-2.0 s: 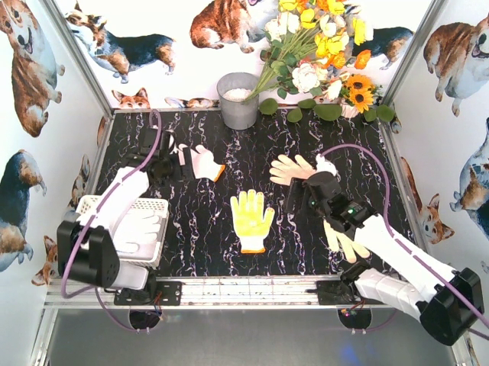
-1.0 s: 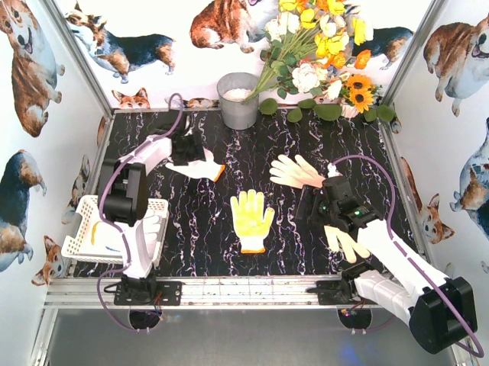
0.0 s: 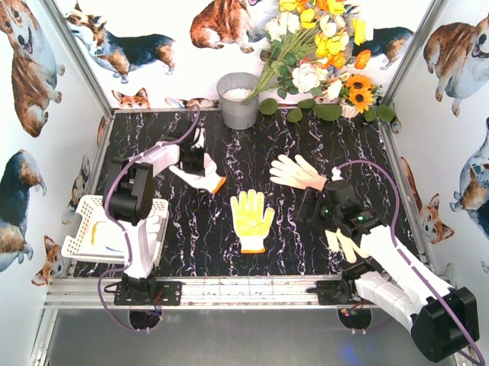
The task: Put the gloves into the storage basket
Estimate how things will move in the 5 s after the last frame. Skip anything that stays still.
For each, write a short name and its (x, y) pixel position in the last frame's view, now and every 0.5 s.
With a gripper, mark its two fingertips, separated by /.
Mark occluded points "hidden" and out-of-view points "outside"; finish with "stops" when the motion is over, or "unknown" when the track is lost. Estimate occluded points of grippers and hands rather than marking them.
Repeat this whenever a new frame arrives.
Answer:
white glove with orange cuff: (199, 172) (207, 208) (210, 213) (210, 213) (211, 213) (211, 212) (212, 211) (217, 207) stops
robot's left gripper: (205, 175)/(205, 175) (210, 214)/(210, 214) (203, 209)/(218, 210) (205, 233)/(214, 227) (205, 239)/(211, 234) (210, 235)/(212, 234) (209, 232)/(209, 232) (215, 214)/(215, 214) stops
robot's right gripper: (293, 214)/(314, 221) (292, 217)/(312, 225) (291, 215)/(311, 223) (293, 213)/(313, 220) (291, 215)/(311, 220) (290, 216)/(310, 221) (289, 216)/(309, 221) (278, 214)/(295, 222) (256, 211)/(269, 221) (225, 205)/(236, 215) (223, 206)/(232, 214)

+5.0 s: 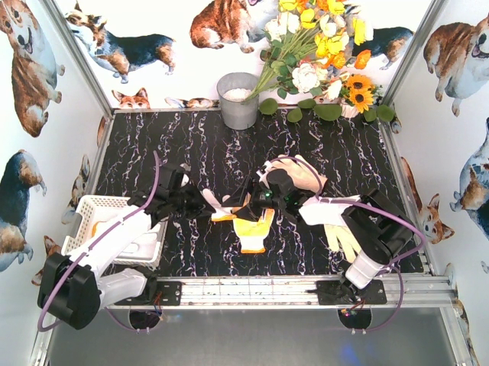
white glove with orange cuff: (219, 207) (215, 206) (215, 196) (236, 179) (251, 176) (250, 182) (248, 188) (247, 199) (245, 212) (244, 216) (245, 223)
yellow-palmed glove with orange cuff: (251, 220) (251, 220) (251, 220) (251, 220) (251, 220) (251, 220) (251, 220) (251, 224) (251, 232) (251, 236) (251, 244)
robot's left gripper: (215, 211)/(215, 211) (213, 207)/(213, 207) (212, 195)/(212, 195) (238, 168)/(238, 168) (248, 179)/(248, 179) (244, 185)/(244, 185) (239, 197)/(239, 197) (239, 211)/(239, 211) (230, 226)/(239, 223) (226, 234)/(233, 230) (222, 230)/(226, 228)
robot's right gripper: (223, 205)/(232, 214) (222, 211)/(226, 214) (225, 196)/(225, 196) (255, 171)/(255, 172) (264, 184)/(264, 184) (257, 193)/(258, 193) (255, 196)/(255, 196) (254, 216)/(255, 216) (252, 230)/(253, 230) (253, 235)/(253, 235) (256, 235)/(256, 235)

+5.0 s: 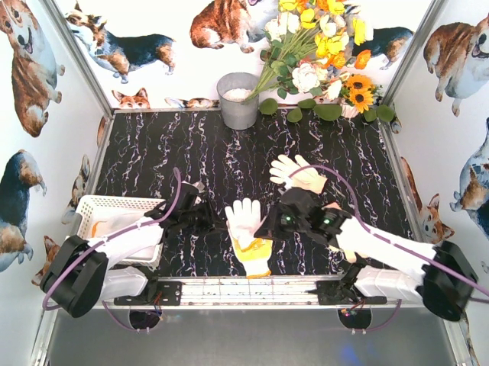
white glove with orange cuff: (244, 223) (248, 226) (248, 225) (250, 224) (250, 227) (249, 232) (248, 234) (247, 237) (243, 241) stops
yellow-palmed glove with orange cuff: (251, 244) (251, 245) (251, 244) (251, 243) (251, 243) (250, 243) (248, 244) (245, 246) (242, 248) stops
robot's left gripper: (222, 230)/(226, 228) (226, 231)/(227, 231) (229, 225)/(229, 225) (232, 221)/(232, 221) (233, 220)/(233, 220) (233, 220)/(233, 220) (233, 220)/(233, 220) (232, 220)/(232, 220) (232, 220)/(232, 220) (221, 220)/(227, 217) (220, 233)/(229, 231)
robot's right gripper: (256, 235)/(257, 235) (261, 240)/(261, 240) (261, 240)/(261, 240) (257, 238)/(257, 238) (253, 240)/(254, 240) (251, 251)/(252, 251) (249, 256)/(250, 256) (249, 260)/(249, 260) (239, 263)/(243, 264) (240, 252)/(256, 255) (254, 253)/(266, 256)

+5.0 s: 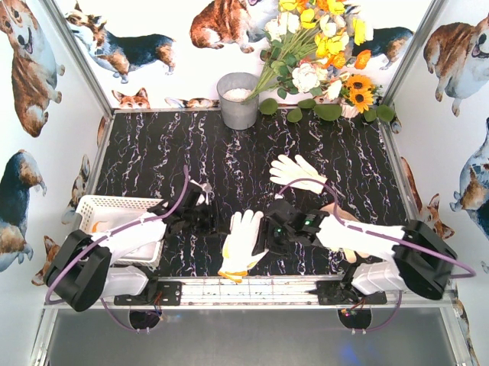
white glove with orange cuff: (243, 241) (247, 237) (251, 233) (252, 233) (254, 232) (256, 231) (257, 230) (257, 229) (257, 228) (259, 230) (261, 233)
yellow-palmed glove with orange cuff: (241, 249) (246, 244) (250, 240) (251, 239) (253, 239) (255, 239) (257, 239) stops
robot's left gripper: (220, 235)/(230, 233) (228, 242)/(234, 240) (235, 236)/(244, 233) (232, 240)/(237, 239) (239, 246)/(239, 246) (238, 250)/(239, 250) (246, 244)/(246, 244) (243, 227)/(248, 227) (240, 240)/(242, 239) stops
robot's right gripper: (254, 254)/(265, 256) (260, 248)/(266, 250) (266, 221)/(274, 223) (257, 246)/(271, 248) (255, 251)/(265, 255) (257, 256)/(264, 259) (254, 250)/(255, 251) (256, 245)/(256, 246) (253, 244)/(254, 245) (247, 249)/(248, 250) (254, 257)/(255, 257)

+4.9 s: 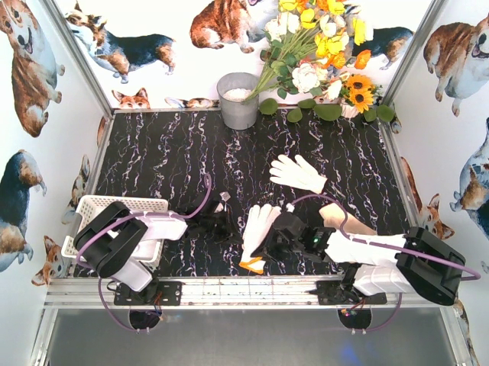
yellow-palmed glove with orange cuff: (260, 239) (260, 239) (261, 239) (264, 239) (264, 239) (264, 239) (263, 233) (261, 230) stops
robot's left gripper: (243, 242)/(243, 242) (239, 240)/(242, 239) (245, 236)/(248, 236) (258, 255)/(258, 255) (256, 262)/(257, 262) (256, 263)/(256, 263) (257, 259)/(261, 260) (253, 240)/(262, 242) (242, 240)/(251, 240) (237, 236)/(246, 236) (201, 206)/(223, 206)
robot's right gripper: (253, 255)/(254, 256) (253, 259)/(257, 262) (258, 240)/(276, 246) (278, 243)/(288, 247) (280, 243)/(285, 244) (280, 235)/(280, 236) (280, 232)/(284, 233) (273, 232)/(284, 234) (270, 243)/(274, 244) (267, 243)/(277, 245) (258, 253)/(271, 247)

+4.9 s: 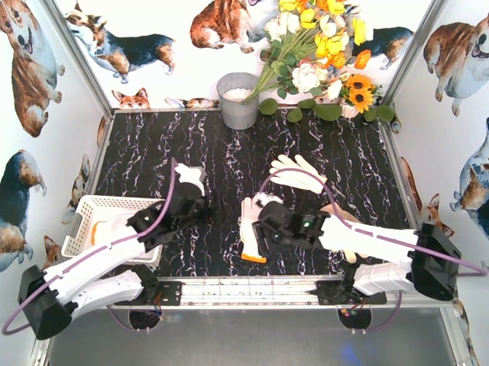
white glove with orange cuff: (258, 226) (258, 226) (258, 226) (262, 221) (264, 217) (264, 217) (265, 217) (265, 216) (262, 218) (254, 231) (251, 237)
yellow-palmed glove with orange cuff: (258, 230) hidden hidden (263, 222) (262, 220) (262, 220) (264, 220) (263, 219) (262, 221) (254, 234) (251, 240)
robot's left gripper: (206, 211)/(227, 211) (175, 199)/(198, 194) (174, 208)/(196, 201) (181, 217)/(200, 211) (215, 235)/(230, 228) (232, 234)/(244, 227) (244, 234)/(248, 232) (248, 230)/(254, 226) (247, 228)/(247, 228) (236, 237)/(236, 237) (235, 237)/(235, 238)
robot's right gripper: (260, 252)/(273, 247) (254, 259)/(263, 250) (251, 261)/(259, 251) (254, 246)/(255, 246) (247, 239)/(248, 239) (247, 239)/(248, 239) (249, 239)/(250, 239) (249, 239)/(251, 239) (252, 234)/(261, 231) (255, 216)/(267, 210) (238, 229)/(242, 216)

